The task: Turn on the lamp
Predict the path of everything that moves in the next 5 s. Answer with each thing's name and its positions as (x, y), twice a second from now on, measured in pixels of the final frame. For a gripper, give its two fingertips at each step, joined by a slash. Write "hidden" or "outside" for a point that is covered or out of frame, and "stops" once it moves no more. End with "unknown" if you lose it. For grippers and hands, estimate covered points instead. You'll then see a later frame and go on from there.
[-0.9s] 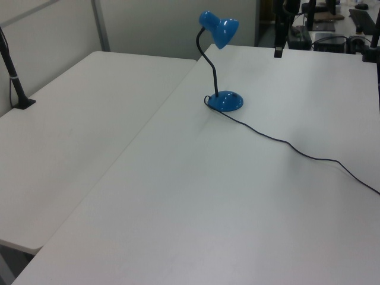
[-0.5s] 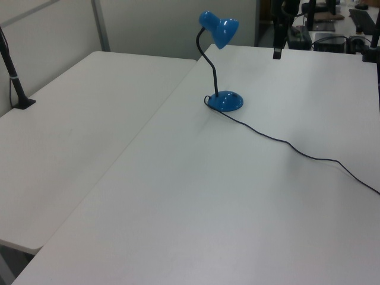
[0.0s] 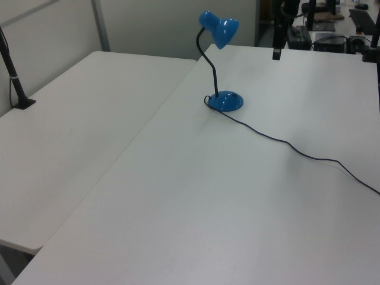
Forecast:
gripper: (280, 48)/(276, 60) (280, 49)/(276, 61) (280, 53)/(279, 66) (257, 76)/(256, 80) (242, 85)/(242, 85) (237, 90)/(237, 90) (236, 94)/(236, 94) (236, 95)/(236, 95) (235, 95)/(235, 95) (234, 95)/(234, 95) (235, 89)/(235, 89)

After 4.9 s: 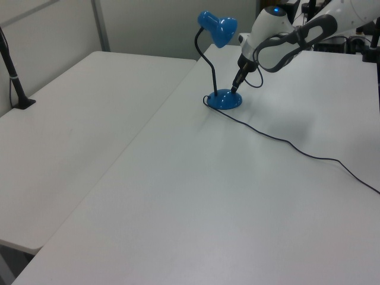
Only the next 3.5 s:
gripper: (235, 90)/(235, 90) (235, 90)/(235, 90) (235, 90)/(235, 90) (235, 90)/(235, 91) (235, 90)/(235, 90) (236, 90)/(236, 90) (253, 88)/(252, 88) (277, 60)/(276, 66)

